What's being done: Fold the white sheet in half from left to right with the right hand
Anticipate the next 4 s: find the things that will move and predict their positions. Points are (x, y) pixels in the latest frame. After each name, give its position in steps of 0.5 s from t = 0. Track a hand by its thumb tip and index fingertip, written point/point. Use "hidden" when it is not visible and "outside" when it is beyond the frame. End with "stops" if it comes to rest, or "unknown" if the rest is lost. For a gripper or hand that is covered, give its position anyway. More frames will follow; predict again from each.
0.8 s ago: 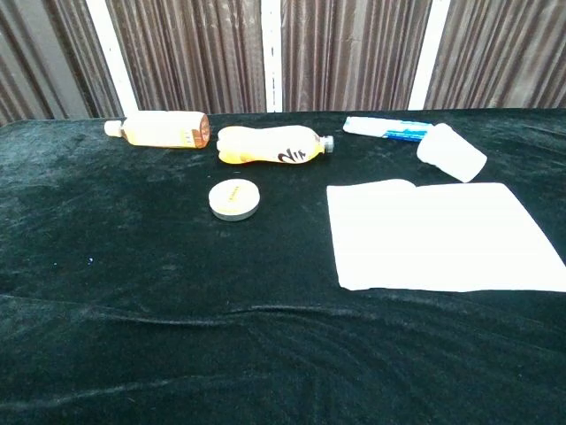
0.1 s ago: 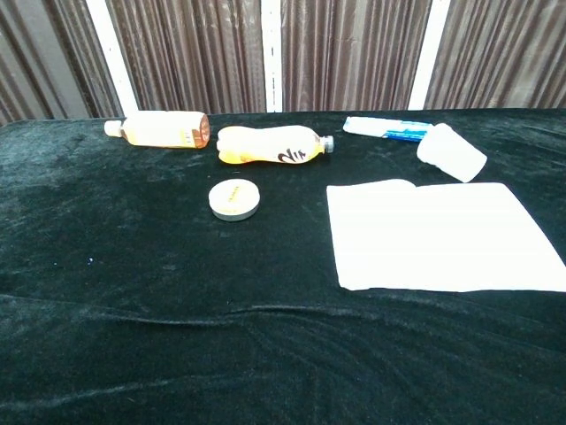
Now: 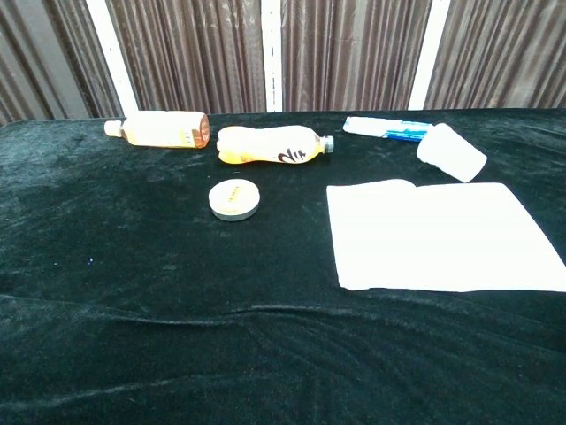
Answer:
white folding sheet: (440, 236) (440, 236) (440, 236) (440, 236) (442, 234) (446, 229) (466, 218) (496, 207) (502, 228)
right robot hand: outside outside (365, 294)/(346, 201) (359, 290)/(344, 208) (371, 285)/(360, 219) (376, 265)/(371, 205) (398, 226)/(399, 162) (500, 221)/(486, 131) outside

